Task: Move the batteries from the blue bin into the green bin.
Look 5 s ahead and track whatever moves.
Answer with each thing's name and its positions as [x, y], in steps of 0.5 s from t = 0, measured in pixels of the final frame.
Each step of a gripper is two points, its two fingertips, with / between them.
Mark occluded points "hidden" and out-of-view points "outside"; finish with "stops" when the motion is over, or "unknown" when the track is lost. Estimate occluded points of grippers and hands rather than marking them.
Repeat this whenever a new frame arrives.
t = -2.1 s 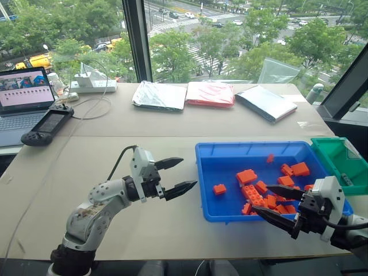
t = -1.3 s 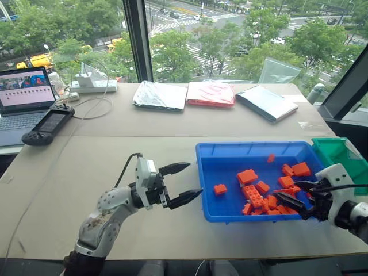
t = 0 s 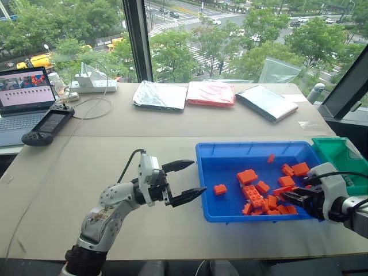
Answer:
red toy brick: [283, 193] [289, 186] [293, 160] [270, 168] stops
gray battery: [283, 196] [283, 196] [283, 196] [283, 196] [283, 196] [283, 196] [283, 196] [300, 184] [344, 158] [344, 155] hidden
right gripper: [287, 190]/[280, 195] [292, 184]/[286, 188] [305, 155]/[294, 160] [314, 154]/[293, 165] [290, 168]/[285, 194] [280, 181]/[281, 202] [281, 193]/[280, 198] [298, 180]/[296, 187] [340, 147]/[336, 160] [345, 144]/[340, 159] [262, 171]/[248, 191]

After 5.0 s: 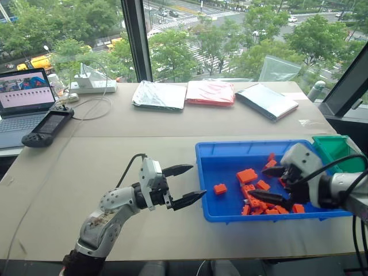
long red studded brick: [251, 195] [251, 195] [251, 196] [251, 196] [306, 174] [298, 178] hidden [300, 179] hidden [300, 179] [300, 179]
gray battery: [250, 201] hidden hidden [250, 201] [250, 201] [250, 201] [249, 200] [249, 195] [252, 173] [294, 163] [330, 172]
right gripper: [262, 171]/[248, 191] [251, 182]/[241, 199] [252, 185]/[243, 198] [253, 189]/[244, 197] [307, 168]/[298, 175] [286, 162]/[267, 179] [255, 181]/[250, 203] [248, 192]/[245, 197] [253, 170]/[249, 175] [278, 140]/[266, 150] [292, 122]/[271, 138]

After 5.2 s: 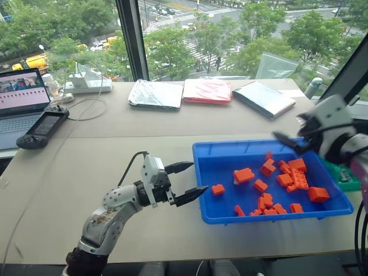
wide red toy brick: [245, 176] [245, 176] [245, 176] [254, 172] [272, 165] [279, 166] hidden hidden hidden [278, 170] [278, 170]
gray battery: [236, 178] [236, 178] [236, 178] [236, 178] [236, 178] [236, 178] [236, 178] [237, 177] [270, 150] [332, 126] [343, 159]
right gripper: [297, 116]/[273, 133] [255, 152]/[248, 178] [244, 165]/[244, 189] [253, 164]/[252, 180] [273, 157]/[270, 172] [264, 158]/[257, 176] [235, 162]/[233, 185] [235, 168]/[233, 188] [269, 143]/[269, 158] [330, 119]/[333, 133] [328, 113]/[331, 130]

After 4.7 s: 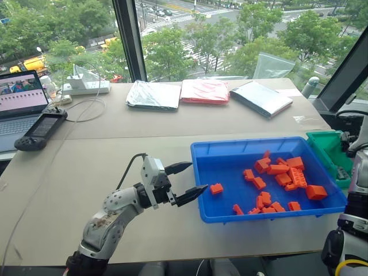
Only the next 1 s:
gray battery: [343, 141] [342, 171] [342, 171]
right gripper: [342, 134]/[343, 149] [318, 99]/[322, 117] [268, 163]/[252, 180]

